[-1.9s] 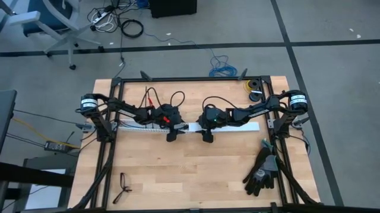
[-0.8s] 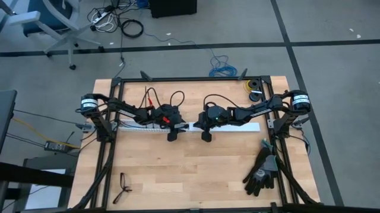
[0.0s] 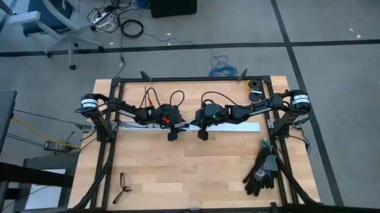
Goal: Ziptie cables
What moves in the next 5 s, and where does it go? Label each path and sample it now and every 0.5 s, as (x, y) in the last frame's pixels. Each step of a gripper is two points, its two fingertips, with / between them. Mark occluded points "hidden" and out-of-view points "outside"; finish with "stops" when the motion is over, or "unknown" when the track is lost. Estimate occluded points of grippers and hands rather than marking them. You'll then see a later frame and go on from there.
robot's left gripper: (186, 122)/(186, 130) (186, 122)/(186, 130) (186, 122)/(186, 130) (186, 122)/(186, 130) (186, 122)/(186, 130) (185, 121)/(185, 131) (182, 124)/(182, 134) (179, 123)/(179, 133) stops
robot's right gripper: (190, 124)/(190, 124) (205, 103)/(205, 103) (210, 124)/(210, 124) (194, 127)/(194, 127) (190, 128)/(190, 128) (191, 128)/(191, 128) (192, 128)/(192, 128) (191, 128)/(191, 128) (191, 128)/(191, 128) (185, 129)/(185, 129) (175, 129)/(175, 129)

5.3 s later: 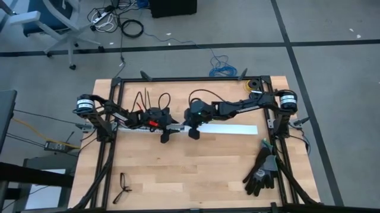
white cable duct cover: (221, 129) (216, 128) (215, 127) (215, 131) (215, 131) (215, 129) (211, 129) (207, 127) stops
robot's left gripper: (180, 124)/(180, 131) (180, 124)/(180, 131) (179, 124)/(179, 132) (174, 125)/(174, 135) (171, 125)/(171, 134) (171, 125)/(171, 132) (171, 125)/(172, 132) (172, 125)/(172, 132) (172, 125)/(173, 132) (171, 124)/(172, 133) (170, 124)/(171, 134)
robot's right gripper: (181, 125)/(181, 125) (181, 130)/(181, 130) (180, 130)/(180, 130) (181, 130)/(181, 130) (180, 130)/(180, 130) (173, 127)/(173, 127) (183, 121)/(183, 121) (176, 129)/(176, 129) stops

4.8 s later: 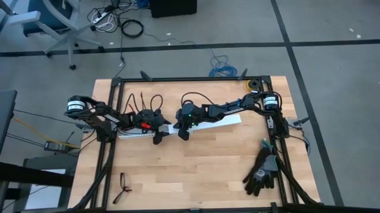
robot's left gripper: (171, 124)/(172, 134) (165, 124)/(165, 134) (163, 126)/(163, 134) (164, 125)/(164, 134) (165, 125)/(165, 133) (165, 124)/(165, 132) (165, 123)/(166, 132) (166, 122)/(167, 132) (166, 122)/(167, 132) (169, 123)/(170, 132) (169, 124)/(170, 131)
robot's right gripper: (176, 129)/(176, 129) (176, 129)/(176, 129) (176, 127)/(176, 127) (185, 128)/(185, 128) (173, 128)/(173, 128) (176, 127)/(176, 127) stops

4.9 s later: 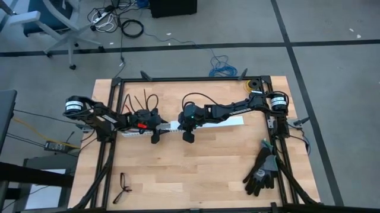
robot's left gripper: (169, 124)/(170, 131) (169, 124)/(170, 131) (169, 124)/(170, 132) (166, 125)/(166, 135) (163, 125)/(163, 135) (164, 123)/(165, 133) (167, 121)/(168, 131) (158, 124)/(158, 133) (158, 125)/(159, 134) (159, 125)/(160, 132) (166, 123)/(167, 130)
robot's right gripper: (178, 129)/(178, 129) (182, 127)/(182, 127) (176, 129)/(176, 129) (177, 128)/(177, 128) (177, 128)/(177, 128) (177, 128)/(177, 128) (177, 128)/(177, 128) (177, 128)/(177, 128) (176, 128)/(176, 128) (178, 124)/(178, 124) (192, 122)/(192, 122)

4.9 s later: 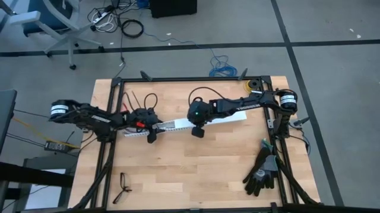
white cable duct cover: (210, 120) (217, 120) (223, 120) (222, 120) (222, 120) (222, 120) (222, 120) (223, 121) (224, 122) (223, 122) (219, 122)
white slotted cable duct: (160, 127) (168, 126) (173, 125) stops
robot's left gripper: (164, 124)/(165, 131) (174, 122)/(174, 129) (177, 122)/(177, 129) (177, 122)/(178, 129) (177, 122)/(178, 129) (178, 121)/(179, 129) (180, 119)/(181, 128) (183, 122)/(183, 131) stops
robot's right gripper: (191, 122)/(191, 122) (186, 122)/(186, 122) (199, 119)/(199, 119) (184, 122)/(184, 122) (195, 124)/(195, 124) (187, 125)/(187, 125) (186, 125)/(186, 125) (187, 125)/(187, 125) (186, 125)/(186, 125) (195, 124)/(195, 124) (187, 129)/(187, 129)

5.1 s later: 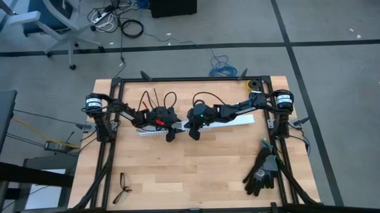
white cable duct cover: (218, 122) (218, 122) (218, 122) (217, 121) (217, 121) (217, 121) (216, 121) (214, 121) (212, 121) stops
robot's left gripper: (184, 123)/(185, 131) (184, 124)/(184, 131) (184, 123)/(184, 131) (183, 123)/(183, 132) (177, 123)/(178, 133) (178, 124)/(179, 131) (178, 124)/(179, 131) (178, 124)/(179, 131) (178, 124)/(179, 133) (171, 125)/(172, 134) (171, 124)/(173, 133)
robot's right gripper: (186, 128)/(186, 128) (187, 128)/(187, 128) (187, 127)/(187, 127) (187, 127)/(187, 127) (186, 127)/(186, 127) (186, 126)/(186, 126) (196, 122)/(196, 122) (186, 127)/(186, 127) stops

